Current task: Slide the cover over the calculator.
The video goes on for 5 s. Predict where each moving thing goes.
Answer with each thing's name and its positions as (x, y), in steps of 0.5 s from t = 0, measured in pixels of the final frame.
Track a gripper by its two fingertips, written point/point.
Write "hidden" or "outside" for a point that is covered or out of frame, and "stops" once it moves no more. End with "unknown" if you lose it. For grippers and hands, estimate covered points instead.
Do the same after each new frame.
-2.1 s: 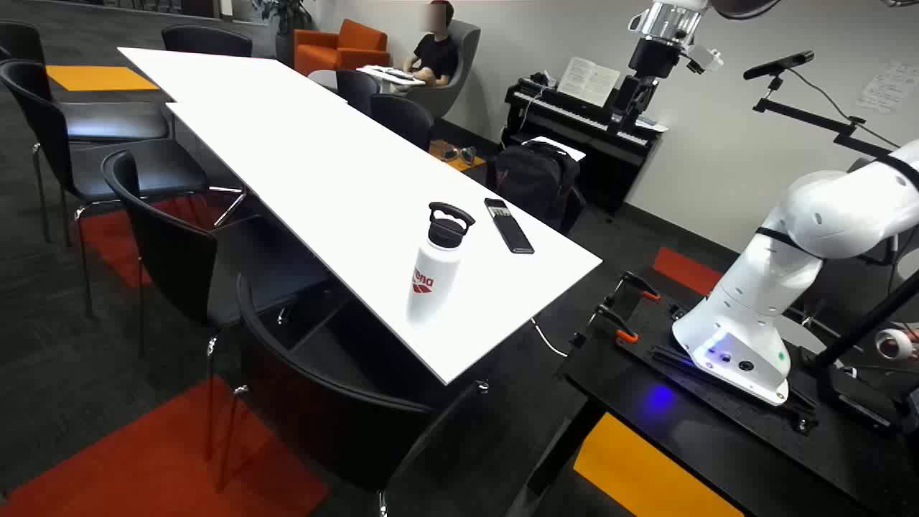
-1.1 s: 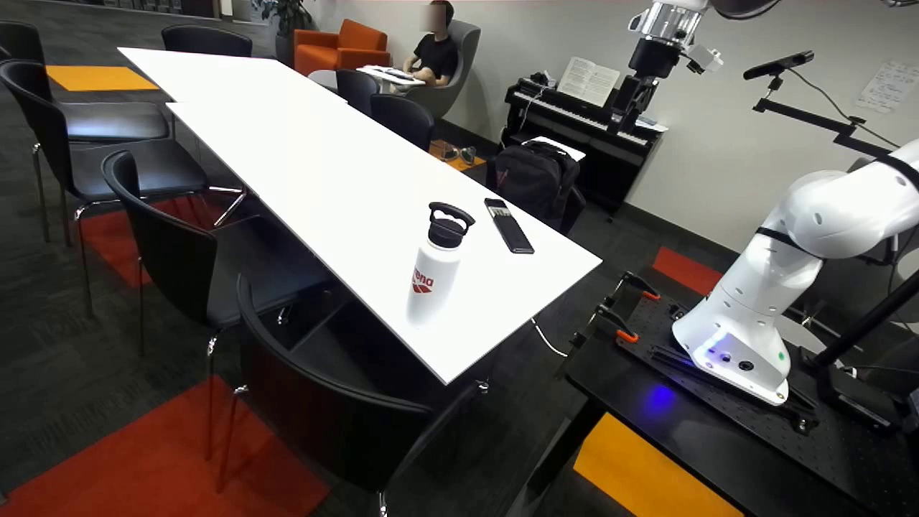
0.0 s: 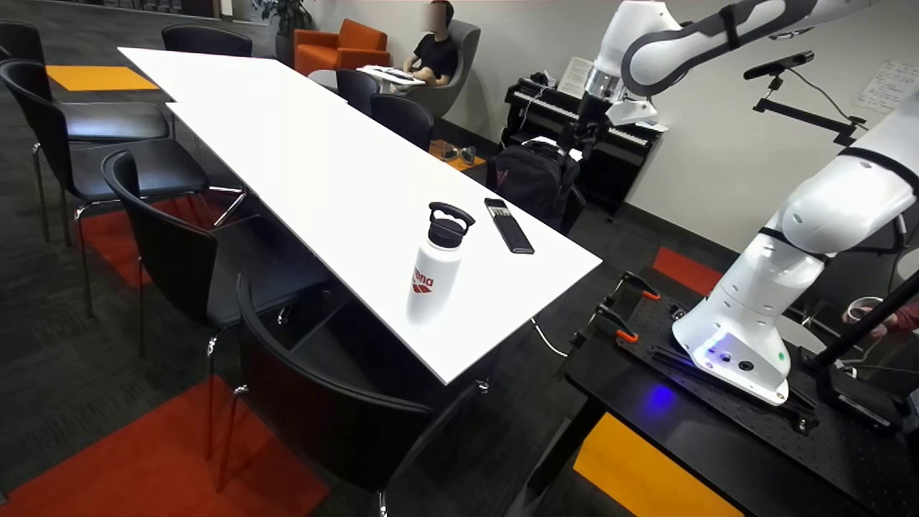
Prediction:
gripper: (582, 158)/(560, 163) (570, 186)/(548, 193) (567, 188)/(545, 194) (555, 201)/(531, 207) (533, 221)/(519, 224) (514, 230)/(514, 230) (510, 232)/(509, 232) (509, 228)/(509, 228) (510, 224)/(509, 224) (507, 220)/(507, 220) (506, 214)/(506, 214)

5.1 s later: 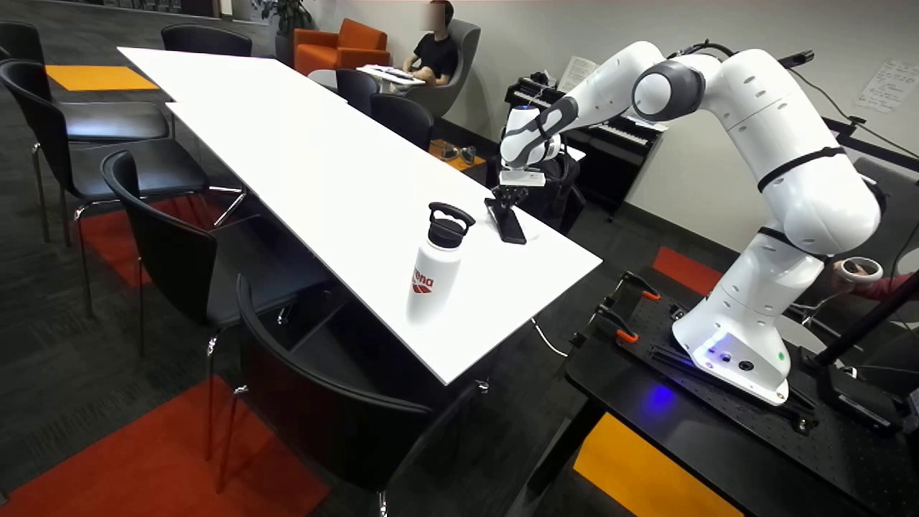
gripper: (506, 213)/(506, 213) (504, 205)/(504, 205) (516, 211)/(516, 211) (539, 240)/(539, 240) (524, 253)/(524, 253) (524, 248)/(523, 248) (525, 244)/(525, 244) (523, 240)/(523, 240) (524, 239)/(523, 239) (524, 230)/(523, 230) (520, 226)/(520, 226)

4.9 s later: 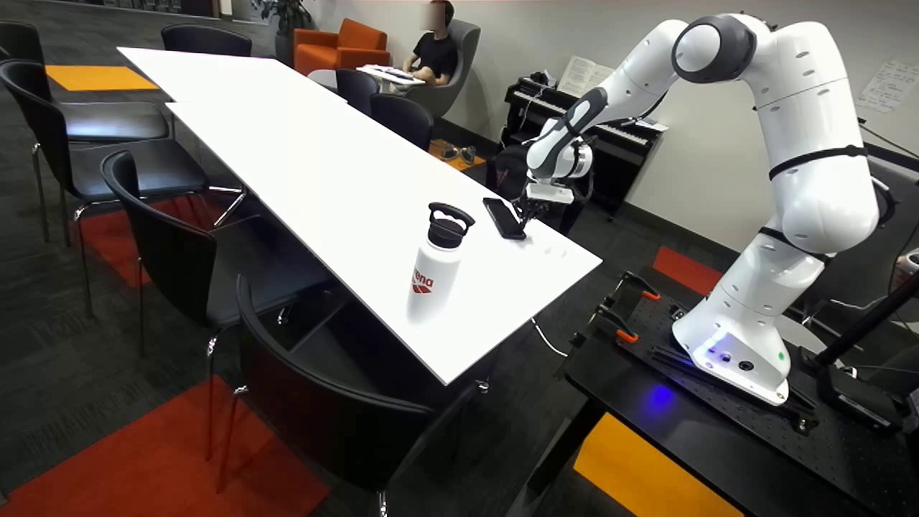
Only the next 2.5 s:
gripper: (522, 227)/(522, 227) (514, 223)/(514, 223) (510, 220)/(510, 220) (507, 214)/(507, 214) (508, 208)/(508, 208) (514, 205)/(514, 205)

